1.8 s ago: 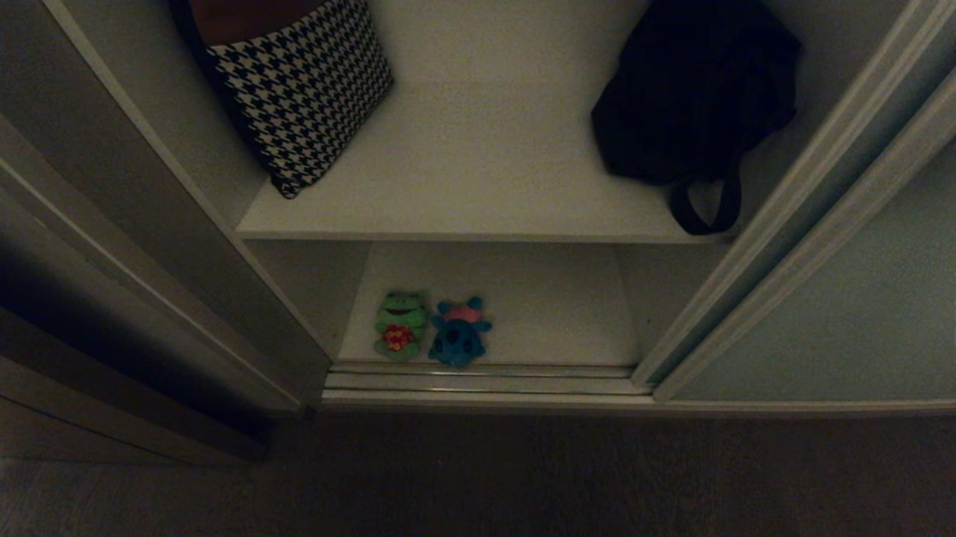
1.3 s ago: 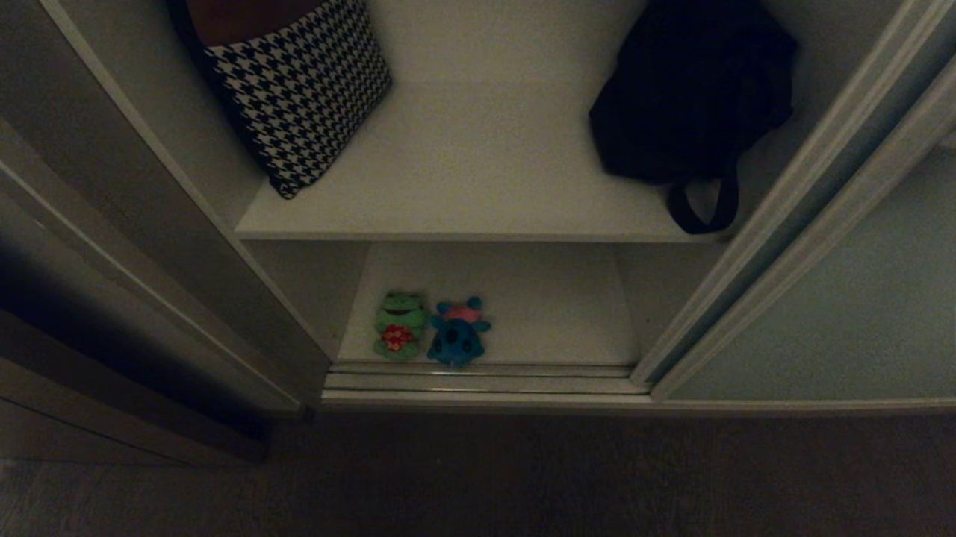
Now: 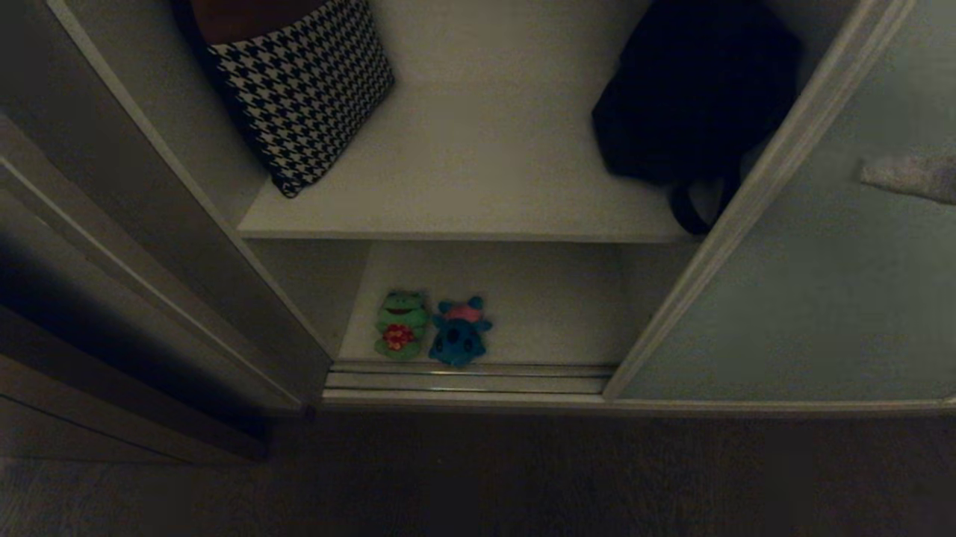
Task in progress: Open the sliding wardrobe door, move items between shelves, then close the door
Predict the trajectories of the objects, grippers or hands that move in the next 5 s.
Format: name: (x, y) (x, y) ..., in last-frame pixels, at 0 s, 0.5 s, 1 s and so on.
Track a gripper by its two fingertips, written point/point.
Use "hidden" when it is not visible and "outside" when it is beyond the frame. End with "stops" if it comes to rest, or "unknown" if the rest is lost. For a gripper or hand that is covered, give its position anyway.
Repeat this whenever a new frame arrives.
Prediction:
pale green sliding wardrobe door: (819, 243) (810, 236) (811, 237) (812, 239) (805, 233) (784, 217) (735, 201) (697, 194) (660, 187) (627, 180) (609, 177)
robot's right gripper: (878, 140)/(879, 140) (902, 34)/(903, 34) (887, 44)/(888, 44) (868, 44)/(870, 45) (821, 59)/(822, 59) (713, 61)/(714, 61) (735, 29)/(736, 29) outside outside stops

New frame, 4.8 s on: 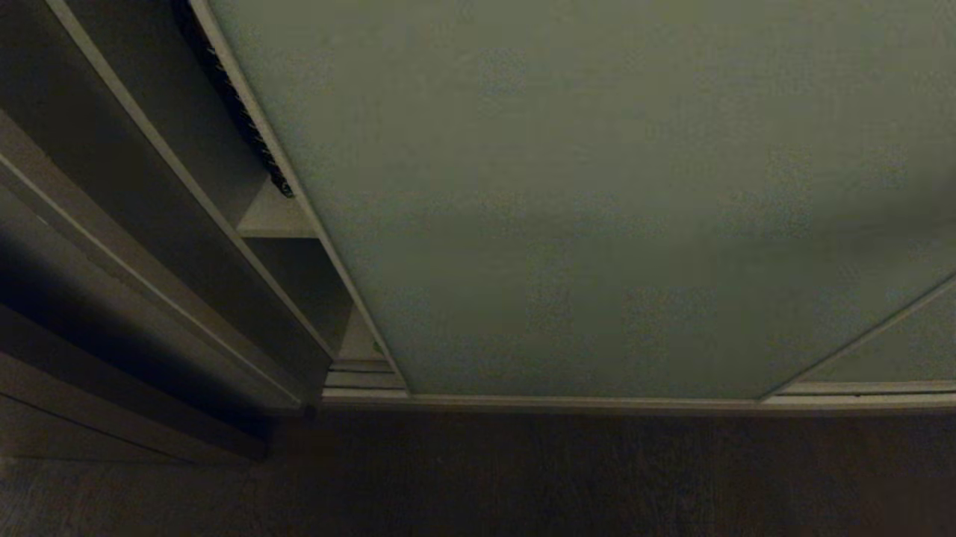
pale green sliding wardrobe door: (612, 178) (604, 176) (602, 176) (602, 176) (602, 176) (591, 174) (571, 172) (543, 169) (510, 167) stops

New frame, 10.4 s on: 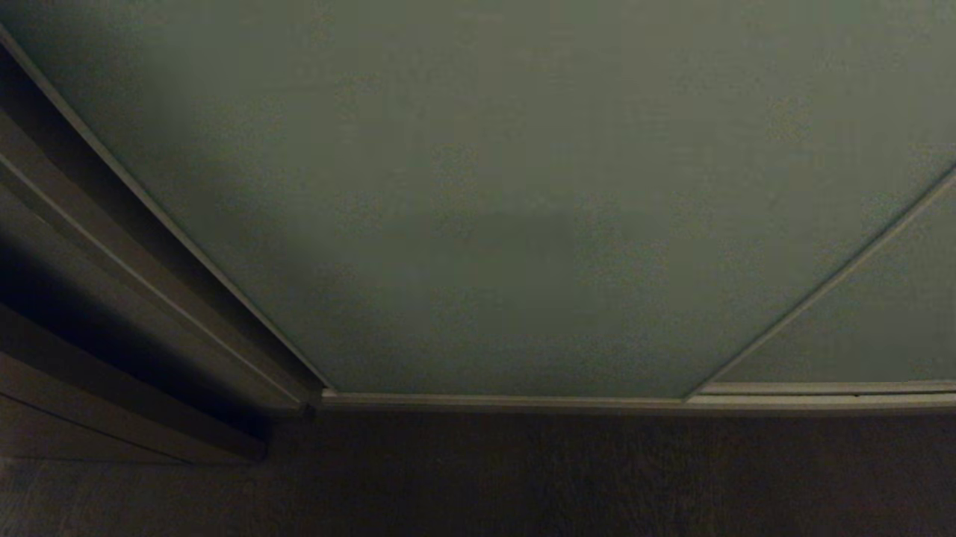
pale green sliding wardrobe door: (514, 167) (514, 167) (514, 167) (517, 167) (548, 170) (614, 181) (680, 191) (729, 201) (770, 212) (798, 224) (820, 249)
robot's left gripper: outside outside outside outside outside outside outside (68, 130)/(70, 130) (51, 353)/(53, 353) outside outside

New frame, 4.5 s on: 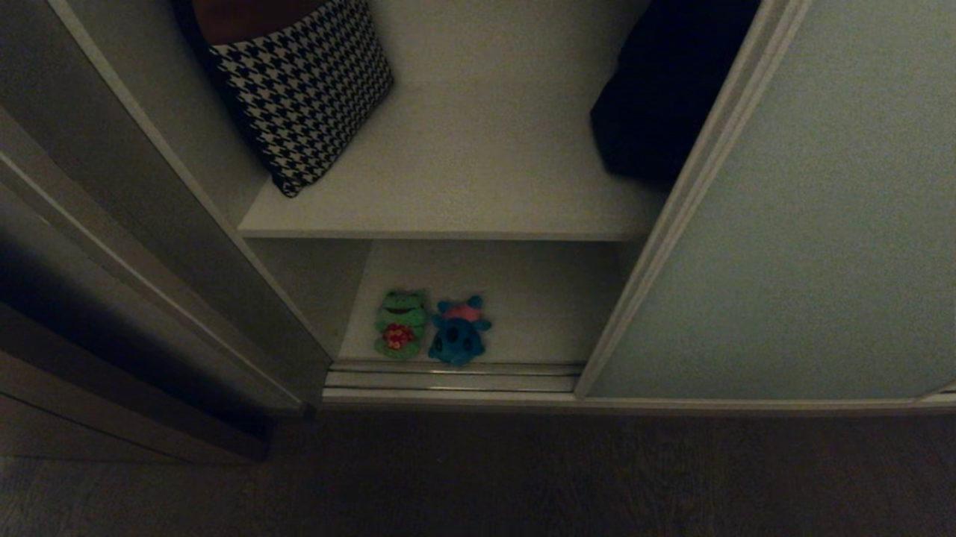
pale green sliding wardrobe door: (796, 222) (819, 247) (841, 272) (857, 295) (862, 304) (866, 311) stops
green frog plush toy: (400, 325) (400, 325) (400, 325) (400, 324) (396, 303) (389, 279) (387, 271) stops
robot's left gripper: outside outside outside outside outside outside outside outside outside outside (130, 408)/(132, 408)

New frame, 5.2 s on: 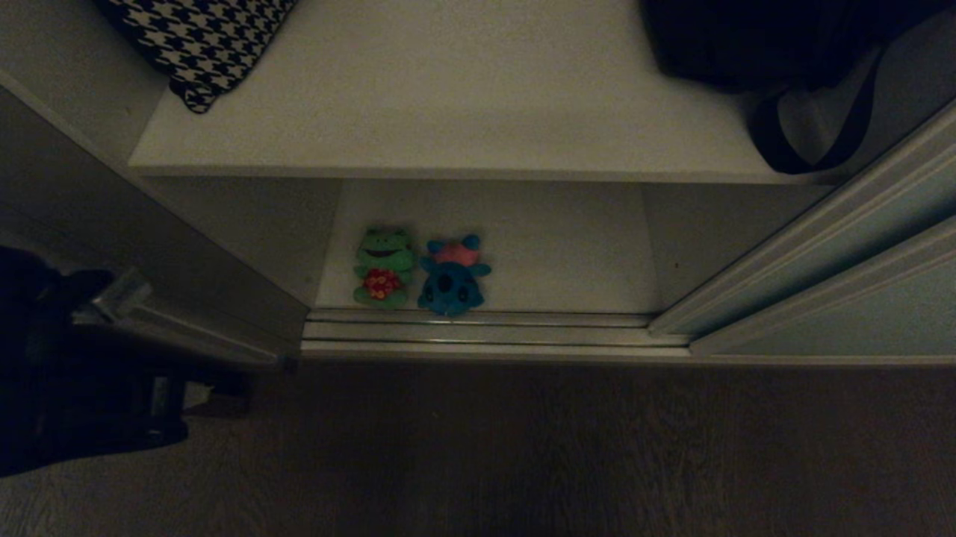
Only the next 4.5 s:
green frog plush toy: (385, 267) (385, 267) (385, 267) (385, 267) (385, 267) (385, 267) (385, 266) (384, 266) (379, 275) (367, 299)
robot's left gripper: (198, 390)/(200, 390) (277, 403)/(278, 403) (311, 382)/(312, 382) (337, 333)/(349, 332) (336, 297)/(370, 292) (343, 290)/(382, 285) (348, 283)/(389, 278) (362, 282)/(379, 279) (367, 293)/(374, 292) (350, 317)/(357, 316)

